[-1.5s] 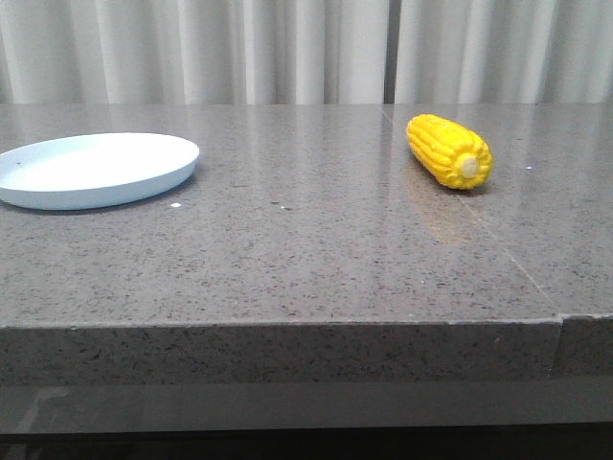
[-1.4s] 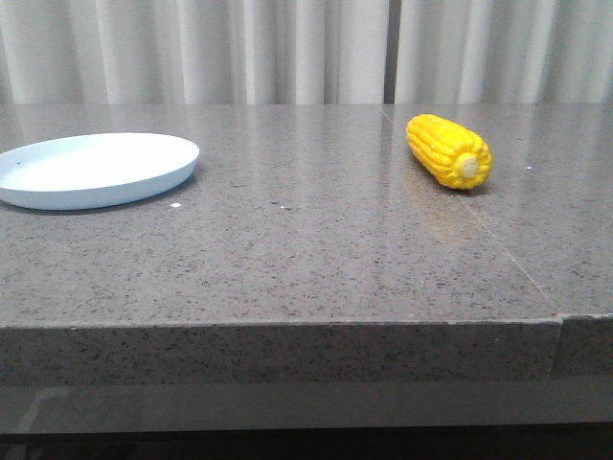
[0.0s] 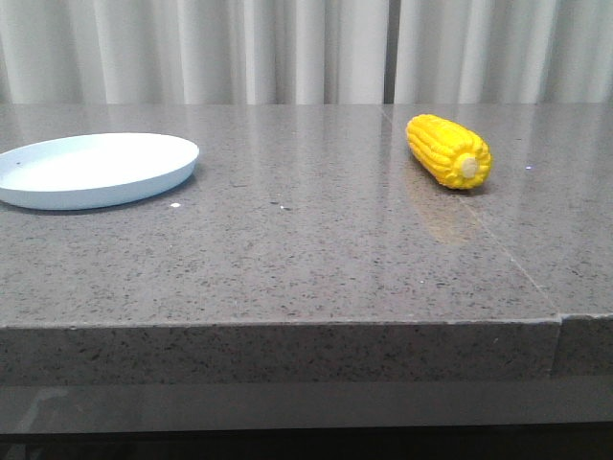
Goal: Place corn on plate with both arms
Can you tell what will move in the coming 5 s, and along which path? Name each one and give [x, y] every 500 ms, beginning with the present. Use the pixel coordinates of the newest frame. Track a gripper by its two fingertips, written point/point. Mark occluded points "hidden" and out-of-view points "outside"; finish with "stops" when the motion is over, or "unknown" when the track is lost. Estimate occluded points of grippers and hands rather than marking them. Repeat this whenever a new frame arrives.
light blue plate: [95, 171] [95, 171] [95, 171] [95, 171] [95, 171] [95, 171] [95, 171] [102, 183] [162, 129] [248, 160] [262, 172]
robot's left gripper: outside outside outside outside outside outside outside/[42, 144] [4, 142]/[18, 142] [68, 73]/[70, 72] [173, 92]/[174, 91] [160, 114]/[187, 110]

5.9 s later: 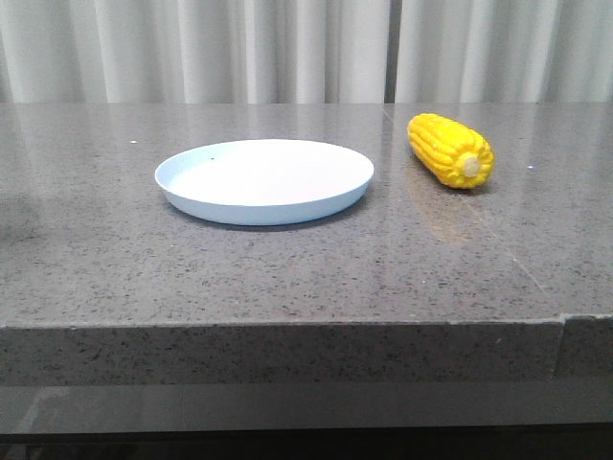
yellow corn cob: [450, 150] [450, 150] [450, 150] [450, 150] [450, 150] [450, 150] [418, 127] [363, 87] [327, 104] [294, 132] [261, 161]
robot's right gripper: outside outside outside outside [524, 34]/[594, 46] [411, 136]/[465, 146] [418, 142]/[456, 150] [350, 72]/[393, 87] [235, 110]/[281, 130] [238, 157]/[283, 175] [237, 133]/[294, 156]

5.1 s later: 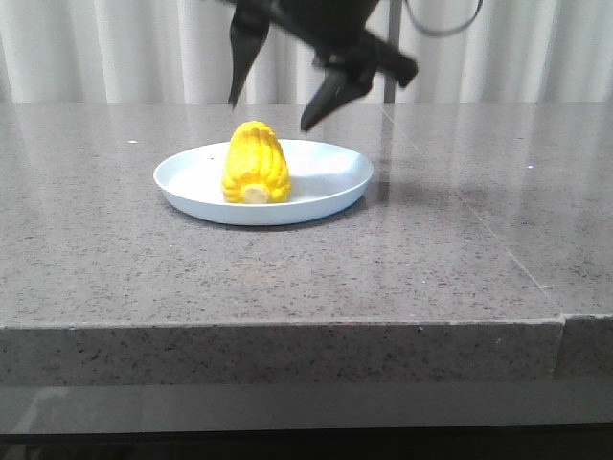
robot's right gripper: [241, 110]/[298, 134] [298, 51]/[321, 57] [373, 39]/[373, 39] outside outside outside outside stops

